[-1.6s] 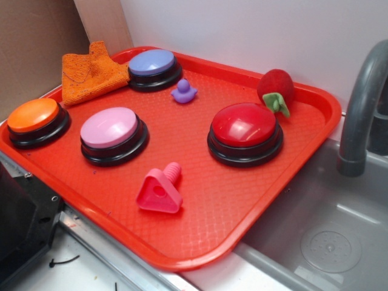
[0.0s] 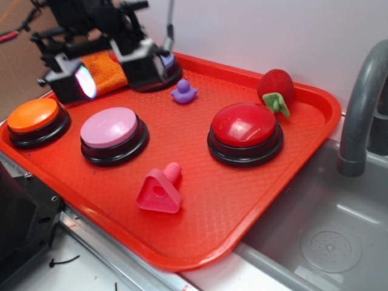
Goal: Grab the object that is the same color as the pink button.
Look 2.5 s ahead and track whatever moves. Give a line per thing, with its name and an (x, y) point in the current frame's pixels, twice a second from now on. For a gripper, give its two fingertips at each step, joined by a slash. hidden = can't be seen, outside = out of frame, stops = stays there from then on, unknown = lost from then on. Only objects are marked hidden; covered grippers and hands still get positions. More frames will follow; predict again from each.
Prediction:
pink toy bolt with triangular head: (161, 189) (160, 189) (160, 189) (152, 186) (133, 131) (105, 37)
robot's right gripper: (94, 101)/(150, 88) (140, 151)/(194, 145) (149, 191)/(200, 193) (155, 200)/(185, 203) (148, 146)/(174, 151) (114, 21)/(139, 20)

